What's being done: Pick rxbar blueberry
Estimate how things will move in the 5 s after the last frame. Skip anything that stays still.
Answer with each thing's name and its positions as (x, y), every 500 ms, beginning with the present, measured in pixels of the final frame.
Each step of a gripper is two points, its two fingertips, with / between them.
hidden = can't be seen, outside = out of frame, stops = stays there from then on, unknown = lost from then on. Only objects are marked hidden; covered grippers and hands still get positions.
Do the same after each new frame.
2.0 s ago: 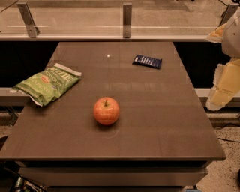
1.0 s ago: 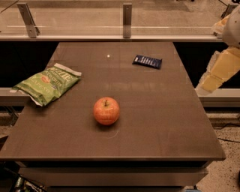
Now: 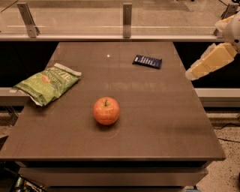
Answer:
robot gripper: (189, 76)/(216, 25) (186, 71)/(212, 24) (185, 68)/(207, 26) (184, 68)/(206, 27) (182, 67)/(203, 28) (180, 66)/(201, 30) (178, 69)/(198, 35) (175, 72)/(194, 41) (171, 72)/(189, 43) (167, 72)/(184, 45) (165, 72)/(180, 46)

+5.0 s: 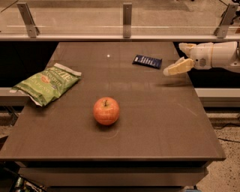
robot gripper: (165, 72)/(180, 46) (164, 73)/(178, 47) (162, 73)/(175, 48) (158, 74)/(171, 49) (155, 73)/(166, 48) (148, 73)/(159, 48) (144, 71)/(154, 47) (140, 67)/(147, 51) (139, 64)/(143, 54) (138, 63)/(141, 54) (137, 62)/(140, 54)

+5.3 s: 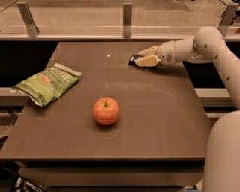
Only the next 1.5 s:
dark blue rxbar blueberry bar: (144, 61) (142, 58) (141, 56) (140, 52)
robot gripper: (136, 62)/(139, 54) (135, 60)/(137, 51) (134, 57)/(135, 48) (133, 54)/(135, 45)

